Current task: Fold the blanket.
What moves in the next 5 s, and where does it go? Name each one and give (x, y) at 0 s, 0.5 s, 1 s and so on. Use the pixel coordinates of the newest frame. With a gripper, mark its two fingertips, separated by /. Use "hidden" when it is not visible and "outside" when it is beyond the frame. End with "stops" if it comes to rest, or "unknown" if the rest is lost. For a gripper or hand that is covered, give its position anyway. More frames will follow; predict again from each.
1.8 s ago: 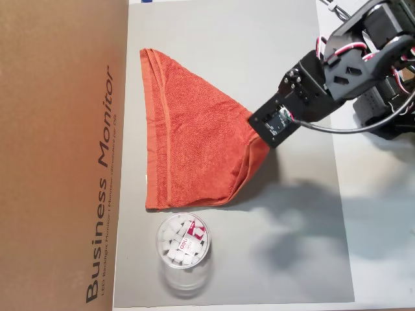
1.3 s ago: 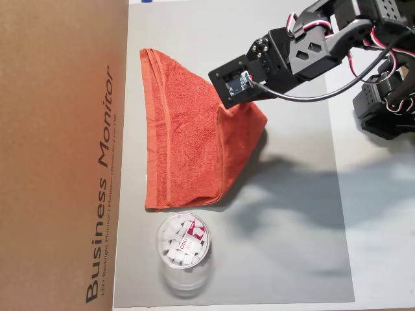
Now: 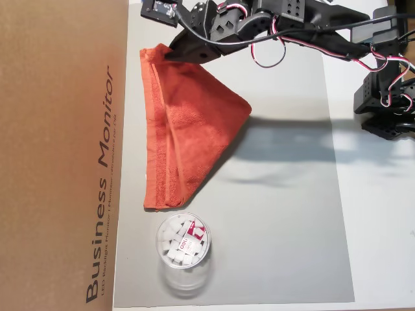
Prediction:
orange-red towel: (185, 123) (184, 119) (181, 112) (179, 103) (178, 95) stops
gripper: (161, 52)/(161, 51) (151, 48)/(151, 47) (154, 37)/(154, 37) (161, 21)/(162, 21) (174, 27)/(174, 27) (175, 26)/(175, 26) (175, 21)/(179, 22) outside outside (157, 17)/(157, 17) (180, 16)/(180, 16)

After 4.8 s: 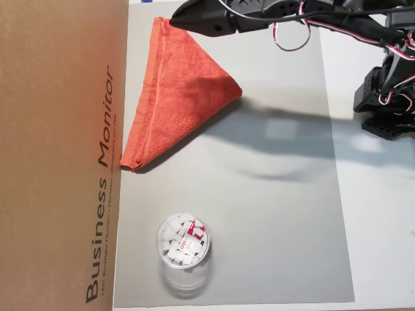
gripper: (167, 18)/(167, 18) (207, 15)/(207, 14) (247, 42)/(247, 42) (274, 74)/(274, 74) (283, 80)/(283, 80) (285, 92)/(285, 92) (294, 101)/(294, 101) (303, 107)/(303, 107) (304, 110)/(304, 110) (304, 114)/(304, 114) (305, 114)/(305, 114)

